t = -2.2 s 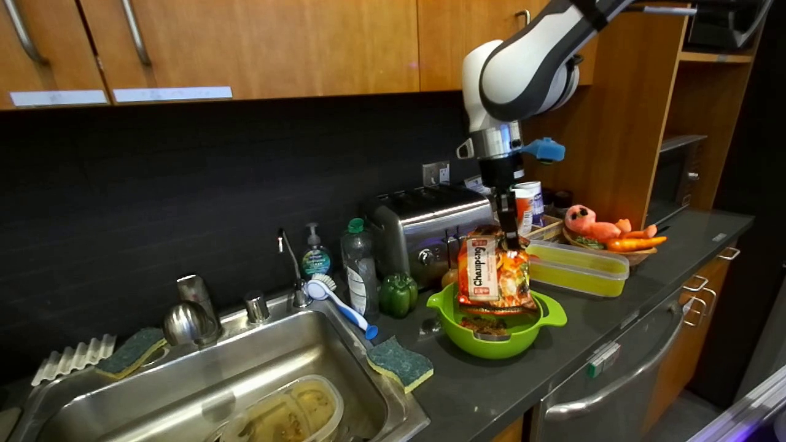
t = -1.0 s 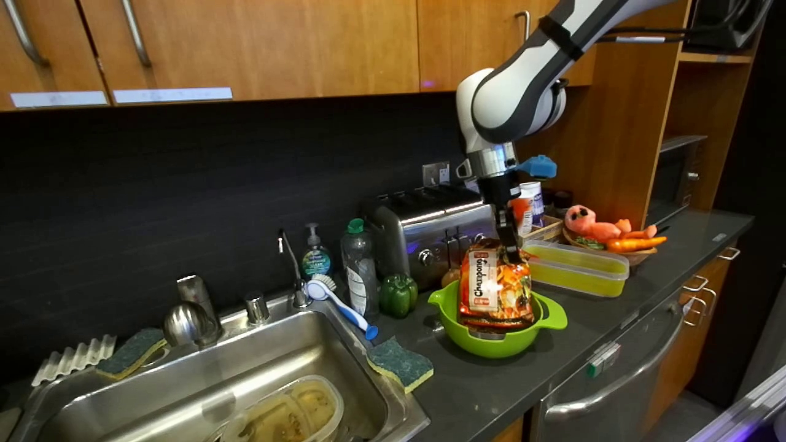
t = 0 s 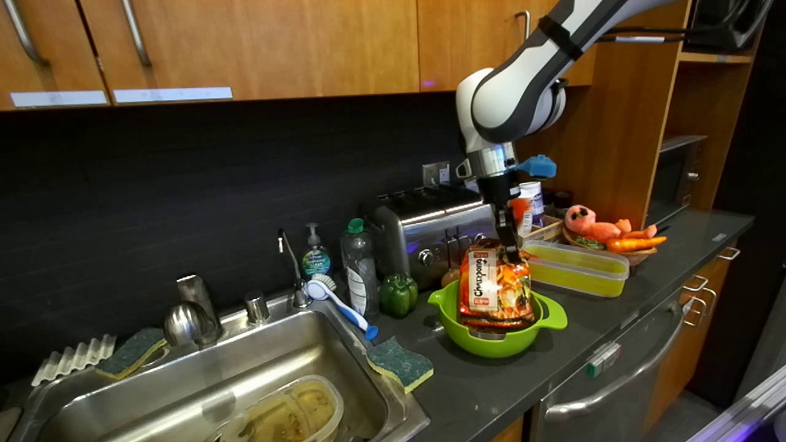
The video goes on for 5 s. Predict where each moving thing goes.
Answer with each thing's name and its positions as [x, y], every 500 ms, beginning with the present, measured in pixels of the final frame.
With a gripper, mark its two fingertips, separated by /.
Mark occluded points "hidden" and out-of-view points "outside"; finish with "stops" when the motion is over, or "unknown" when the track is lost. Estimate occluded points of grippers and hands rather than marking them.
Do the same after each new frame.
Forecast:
gripper: [515, 260]/[515, 261] [515, 260]/[515, 261] [515, 260]/[515, 261] [515, 260]/[515, 261] [515, 260]/[515, 261] [515, 260]/[514, 261] [514, 262]/[514, 264] [511, 259]/[511, 268] [489, 252]/[491, 270] [467, 253]/[476, 275] [459, 255]/[470, 276]

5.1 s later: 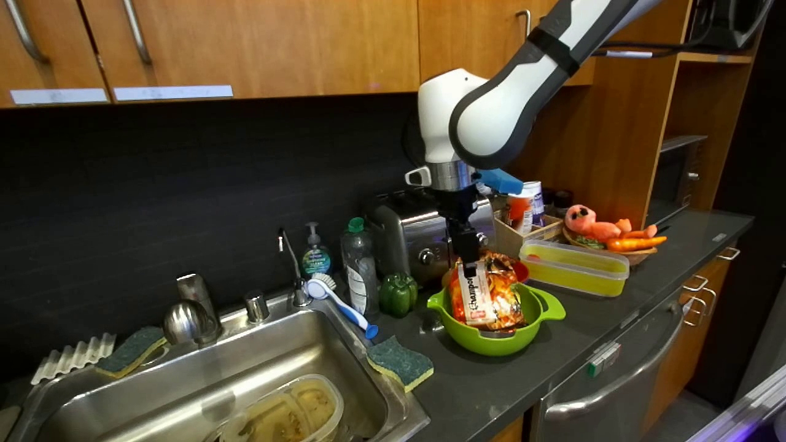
gripper: [458, 254]/[470, 275] [444, 255]/[460, 276] [426, 268]/[449, 288] [420, 272]/[451, 287] [405, 266]/[439, 280] [403, 267]/[439, 279] [403, 272]/[439, 282] [399, 272]/[435, 284] [378, 275]/[414, 291] stops

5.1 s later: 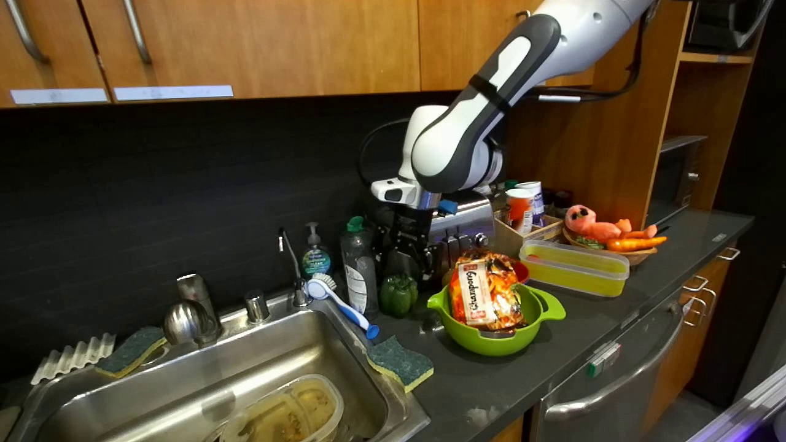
gripper: [382, 273]/[418, 287] [384, 274]/[418, 288] [387, 274]/[423, 287] [390, 273]/[424, 285] [401, 281]/[414, 285] [403, 281]/[412, 284] [397, 277]/[405, 280] [383, 271]/[391, 274] [381, 269]/[388, 272] [376, 266]/[397, 274] [374, 263]/[411, 277]

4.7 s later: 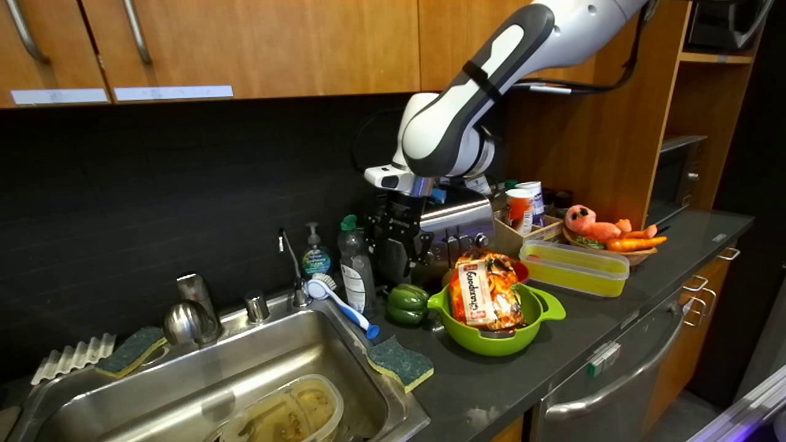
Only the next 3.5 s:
gripper: [374, 264]/[404, 275] [376, 265]/[413, 279] [375, 269]/[413, 282] [376, 259]/[414, 273] [388, 258]/[424, 273] [407, 250]/[436, 267] [429, 223]/[447, 245] [463, 209]/[474, 235]

